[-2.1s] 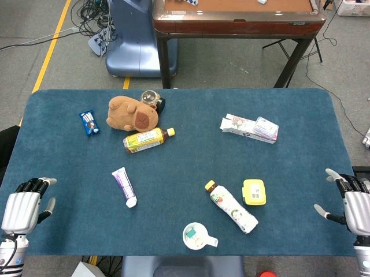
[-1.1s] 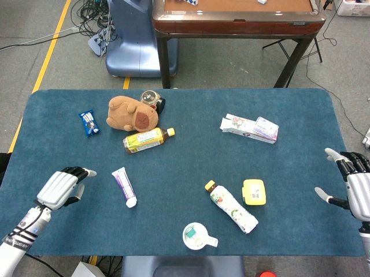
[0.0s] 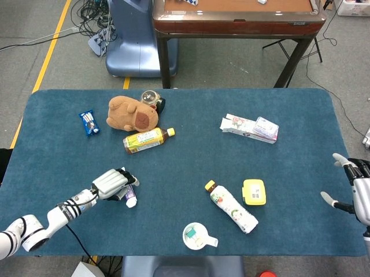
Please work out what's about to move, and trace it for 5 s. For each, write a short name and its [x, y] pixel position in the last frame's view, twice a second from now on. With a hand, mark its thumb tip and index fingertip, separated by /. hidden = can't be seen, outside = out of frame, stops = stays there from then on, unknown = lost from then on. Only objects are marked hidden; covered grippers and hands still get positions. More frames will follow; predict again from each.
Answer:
purple and white toothpaste tube: [125, 187] [120, 189] [117, 189] [117, 189] [117, 189] [117, 189] [117, 189] [117, 189] [117, 183] [123, 174] [139, 171]
left robot hand: [127, 189]/[138, 184] [115, 185]/[125, 183] [105, 190]/[116, 181] [110, 195]/[122, 178] [112, 195]/[125, 179] [111, 196]/[122, 181] [112, 197]/[122, 184] [111, 194]/[119, 183] [111, 187]/[117, 178] [118, 178]/[123, 168] [134, 176]/[138, 165]
right robot hand: [321, 193]/[334, 154] [322, 196]/[335, 158] [324, 199]/[337, 162] [325, 201]/[339, 163] [327, 202]/[341, 164] [328, 203]/[343, 165] [329, 204]/[343, 166] [329, 204]/[344, 166] [316, 201]/[326, 163] [272, 197]/[271, 161] [212, 195]/[201, 165]

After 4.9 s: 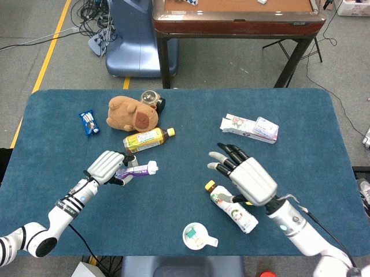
purple and white toothpaste tube: [136, 171] [148, 171] [150, 170] [149, 169] [148, 168] [150, 171] [158, 170] [158, 169] [157, 168] stops
left robot hand: [132, 176]/[136, 165] [143, 176]/[147, 165] [147, 175]/[151, 164] [144, 175]/[148, 164] [141, 173]/[145, 163] [144, 177]/[147, 166] [152, 177]/[156, 166] [153, 175]/[156, 164] [151, 174]/[154, 163] stops
right robot hand: [219, 196]/[208, 166] [182, 194]/[171, 164] [173, 192]/[164, 163] [179, 189]/[171, 161] [176, 191]/[169, 161] [173, 189]/[165, 144] [160, 183]/[154, 136] [158, 180]/[156, 136] [156, 181]/[153, 139] [153, 182]/[149, 140] [151, 182]/[146, 141]

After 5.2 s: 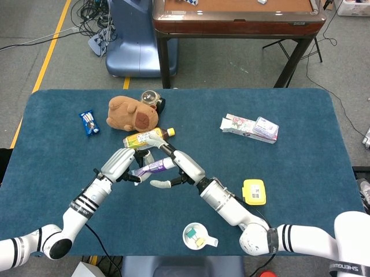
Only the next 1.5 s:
purple and white toothpaste tube: [154, 167] [145, 171] [133, 179] [128, 183]
left robot hand: [150, 173]/[153, 162] [140, 176]/[144, 166] [127, 181]/[133, 171] [121, 181]/[129, 170]
right robot hand: [150, 182]/[146, 141] [168, 180]/[163, 136] [197, 176]/[193, 132] [217, 171]/[216, 128]

